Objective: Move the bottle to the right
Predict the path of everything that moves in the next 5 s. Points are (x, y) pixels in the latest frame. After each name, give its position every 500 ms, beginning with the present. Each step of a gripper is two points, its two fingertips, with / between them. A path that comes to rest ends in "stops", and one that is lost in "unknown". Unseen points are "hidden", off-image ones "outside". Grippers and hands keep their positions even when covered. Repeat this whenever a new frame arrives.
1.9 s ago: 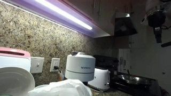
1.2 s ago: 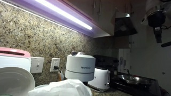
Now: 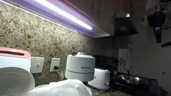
gripper: (158, 43)/(158, 35) (158, 43)/(158, 35) (157, 43)/(158, 36) (155, 46)/(164, 41) (149, 49)/(169, 46) (137, 47)/(161, 44) (126, 38)/(154, 36) (128, 38)/(158, 35) (127, 46)/(157, 46) (114, 47)/(143, 49) (93, 44)/(115, 49)

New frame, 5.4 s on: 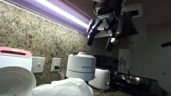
Lysol wipes canister: hidden hidden hidden (73, 91) (76, 92) stops
crumpled white wipe: (65, 88) (64, 88) (64, 88) (63, 89) (53, 88) hidden hidden hidden hidden hidden hidden
gripper: (88, 45)/(105, 50) (92, 60)/(111, 64) (91, 64)/(112, 69) (80, 92)/outside outside (65, 87)/outside (71, 87)/outside outside (64, 93)/outside (61, 92)/outside (61, 93)/outside

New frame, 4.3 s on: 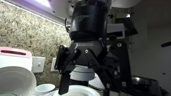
Lysol wipes canister: (76, 92) (76, 92) (76, 92) (76, 92) (76, 92) (76, 91) (80, 91) (81, 92) stops
gripper: (61, 92)/outside (61, 92)/outside (62, 92)/outside (61, 89)/outside (60, 88)/outside (63, 89)/outside (69, 89)/outside (70, 90)/outside (68, 90)/outside (73, 95)/outside outside

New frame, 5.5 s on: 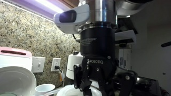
Lysol wipes canister: (80, 91) (77, 91) (73, 79) (87, 78) (100, 79) (112, 81) (118, 82) (130, 83) (125, 81) (125, 82) (124, 84)
gripper: outside outside (81, 78)/(92, 85) (94, 70)/(105, 75) (108, 76)/(119, 81) (120, 80)/(130, 85) (127, 82)/(135, 89) (136, 81)/(143, 87) (130, 77)/(135, 82) (128, 77)/(132, 83) (129, 84)/(133, 90)

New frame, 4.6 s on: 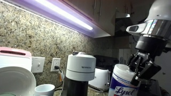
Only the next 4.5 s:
Lysol wipes canister: (125, 82) (124, 85) (123, 87) (123, 87) (121, 87) (122, 87) (126, 87) stops
gripper: (128, 78)/(132, 84) (129, 85)/(133, 91) (127, 90)/(131, 95) (125, 88)/(128, 93) (123, 89)/(126, 93) (125, 86)/outside (128, 84)/(136, 95) (127, 82)/(136, 94) (123, 75)/(132, 87) (130, 70)/(138, 83)

